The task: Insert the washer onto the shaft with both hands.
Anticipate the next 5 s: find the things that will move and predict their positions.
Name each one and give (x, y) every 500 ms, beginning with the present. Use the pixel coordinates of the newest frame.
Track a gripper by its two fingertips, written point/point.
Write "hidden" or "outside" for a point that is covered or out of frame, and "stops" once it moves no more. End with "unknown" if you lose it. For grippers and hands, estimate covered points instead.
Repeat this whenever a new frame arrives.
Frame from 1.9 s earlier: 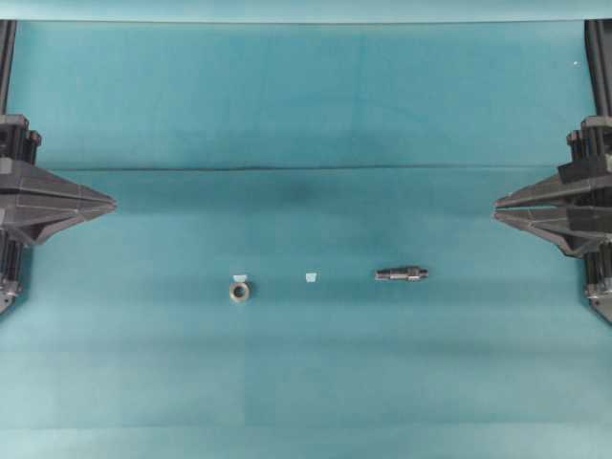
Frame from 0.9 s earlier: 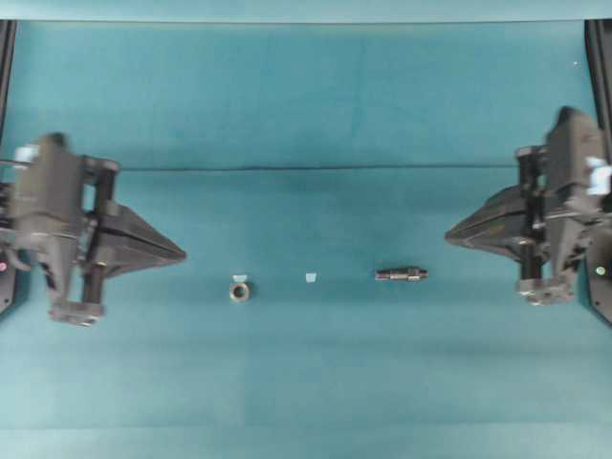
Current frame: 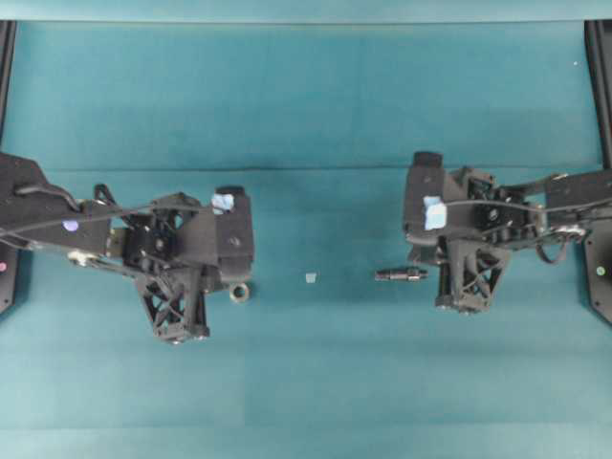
robot's left gripper: (232, 285)/(232, 286) (235, 286)/(235, 289) (236, 260)/(235, 319) (243, 266)/(243, 325) (248, 267)/(248, 324) stops
robot's right gripper: (414, 258)/(414, 258) (417, 265)/(418, 255) (417, 299)/(410, 234) (412, 300)/(405, 237) (419, 302)/(412, 239) (419, 304)/(412, 243) (421, 306)/(415, 246) (419, 305)/(414, 245) (415, 303)/(412, 244) (415, 303)/(411, 244) (416, 297)/(414, 250)

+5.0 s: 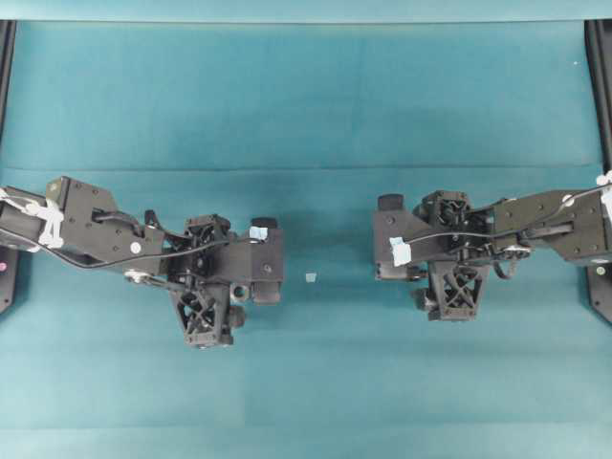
metal ring washer: (239, 292) (239, 292) (239, 292) hidden hidden (254, 278) (267, 275) (284, 272) (301, 277) (319, 282) (330, 285)
dark metal shaft: (401, 274) (401, 273) (401, 273) (398, 270) (393, 266) (384, 261) (380, 277) (376, 296) (368, 296) (359, 296) (355, 295)
robot's left gripper: (250, 272)/(251, 321) (251, 287)/(252, 307) (251, 288)/(252, 308) (251, 288)/(252, 308) (258, 280)/(258, 301) (257, 270)/(256, 292) (278, 257)/(277, 280) (286, 258)/(285, 281) (297, 267)/(297, 290) (325, 271)/(325, 293) (331, 272)/(331, 295)
robot's right gripper: (416, 296)/(414, 251) (418, 280)/(418, 271) (418, 278)/(417, 272) (417, 278)/(417, 272) (409, 270)/(409, 264) (400, 266)/(400, 260) (394, 286)/(394, 280) (392, 303)/(392, 297) (386, 304)/(386, 298) (375, 306)/(375, 300) (371, 306)/(371, 300)

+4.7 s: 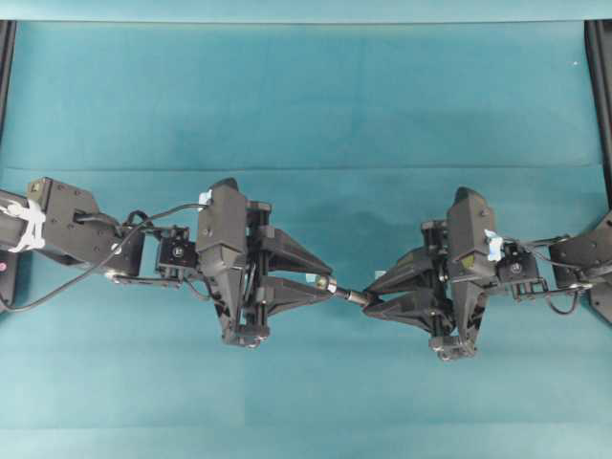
metal ring washer: (326, 284) (333, 286) (341, 288) (347, 291) (349, 293) (351, 294) (347, 292) (342, 288) (343, 291) (345, 293) (346, 295)
dark metal shaft: (356, 296) (355, 295) (355, 293) (355, 293) (348, 293) (345, 293) (341, 290) (336, 286) (338, 290) (340, 292) (341, 294)
robot's left gripper: (330, 271)/(330, 294) (332, 272)/(332, 295) (342, 276)/(342, 299) (350, 278)/(351, 301) (350, 284)/(350, 307) (354, 286)/(354, 309) (351, 287)/(352, 310) (347, 271)/(349, 330) (327, 270)/(329, 330) (270, 263)/(269, 322) (242, 260)/(240, 318)
robot's right gripper: (372, 306)/(372, 300) (370, 306)/(370, 300) (366, 301)/(366, 295) (365, 301)/(365, 295) (361, 301)/(361, 295) (356, 300)/(356, 294) (356, 300)/(356, 294) (351, 294)/(351, 287) (353, 297)/(353, 291) (355, 299)/(355, 293) (357, 302)/(357, 296)

